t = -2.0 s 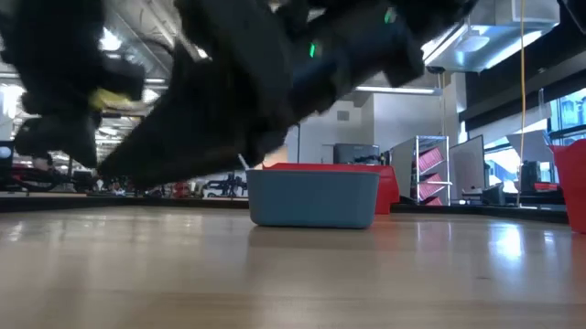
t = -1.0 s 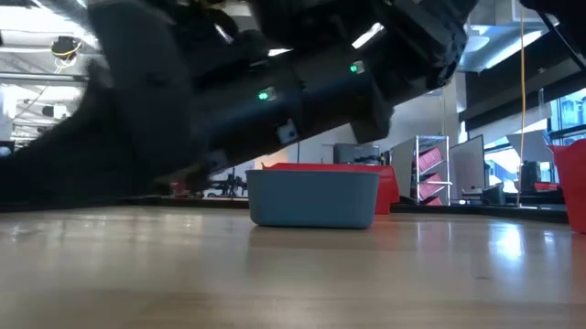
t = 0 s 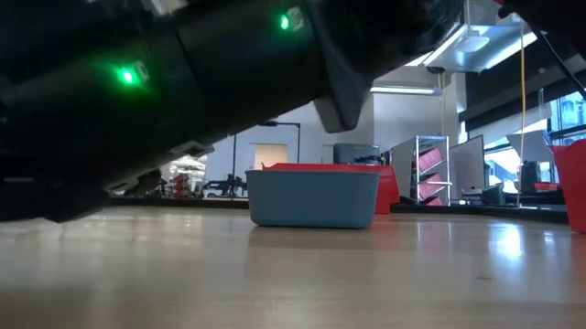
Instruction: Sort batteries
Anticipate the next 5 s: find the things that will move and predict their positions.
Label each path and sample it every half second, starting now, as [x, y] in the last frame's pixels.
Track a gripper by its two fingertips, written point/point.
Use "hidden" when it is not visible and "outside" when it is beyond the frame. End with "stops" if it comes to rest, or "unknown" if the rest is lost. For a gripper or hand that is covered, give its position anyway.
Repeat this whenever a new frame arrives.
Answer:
black and copper battery: hidden hidden [4, 234] [2, 233] [1, 232] hidden hidden hidden [64, 228] [223, 138] hidden
robot's right gripper: outside outside outside outside outside outside/[16, 223] outside/[16, 230] outside/[21, 267] [70, 241]/[74, 239] [221, 142]/[221, 141] [306, 193]/[306, 193]

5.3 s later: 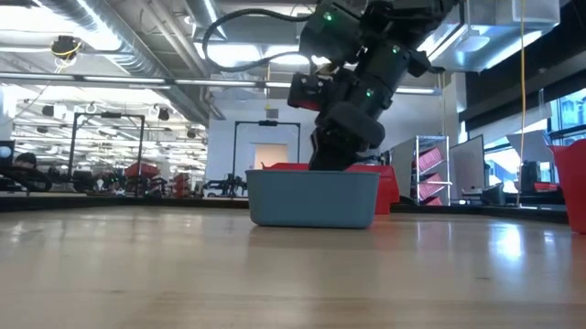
black and copper battery: hidden hidden hidden hidden hidden hidden hidden [125, 225] [206, 219] [197, 215] [192, 214]
robot's right gripper: [303, 193]/[303, 192] [250, 93]/[251, 101] [117, 79]/[121, 94] [24, 173]/[41, 177] outside outside [36, 312]/[47, 305] [149, 245]/[155, 240] [211, 169]/[212, 168] [182, 138]/[185, 138] [182, 202]/[186, 201]

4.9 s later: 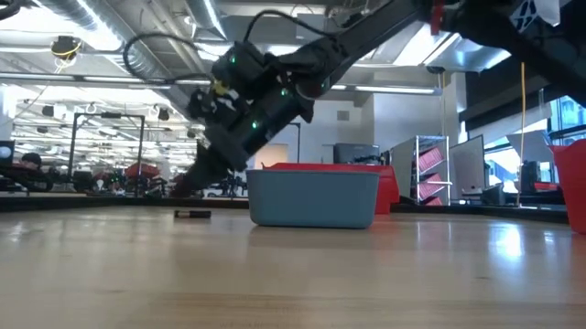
robot's left gripper: outside outside outside outside outside outside [8, 180]/[8, 180] [18, 174]/[18, 174] [24, 170]/[24, 169] [148, 138]/[157, 134] [185, 193]/[203, 200]
robot's right gripper: [177, 192]/[182, 192] [190, 217]/[193, 213] [192, 200]/[197, 197] [191, 226]/[193, 221] [201, 243]/[202, 242] [197, 131]/[197, 132] [300, 122]/[299, 123] [309, 183]/[309, 184] [325, 204]/[324, 204] [351, 113]/[349, 114] [374, 116]/[370, 121]

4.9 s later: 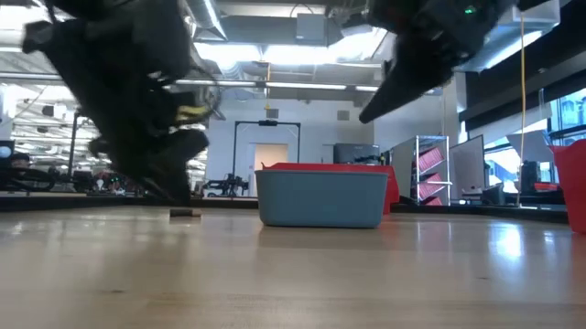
robot's left gripper: [168, 194]/[188, 201] [215, 171]/[229, 168] [189, 183]/[203, 176] [195, 193]/[194, 187] [205, 235]/[206, 245] [194, 247]/[195, 248] [230, 107]/[230, 105] [329, 154]/[330, 153] [338, 199]/[342, 198] [325, 107]/[333, 98] [199, 14]/[201, 5]
robot's right gripper: [364, 116]/[361, 120] [328, 31]/[329, 44] [321, 69]/[324, 73] [281, 108]/[283, 111] [295, 99]/[291, 105] [341, 114]/[333, 117] [354, 109]/[350, 107] [418, 13]/[414, 15] [428, 5]/[422, 9] [428, 4]/[422, 10] [425, 29]/[419, 34]

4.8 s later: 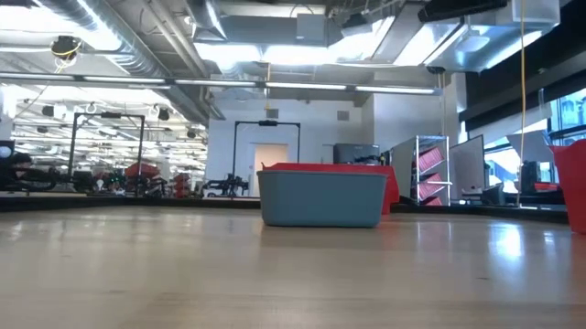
gray metallic battery: hidden hidden hidden hidden hidden hidden hidden hidden [144, 34] [262, 76] [322, 62]
robot's left gripper: [276, 2]/outside [17, 91]/[13, 82] outside outside outside outside outside outside [97, 12]/[95, 11] outside outside
robot's right gripper: [428, 11]/[422, 18] [427, 46]/[419, 47] [424, 40]/[417, 43] [423, 31]/[415, 37] [422, 30]/[414, 35] [421, 28]/[413, 35] [419, 24]/[412, 33] [421, 25]/[413, 34] outside outside outside

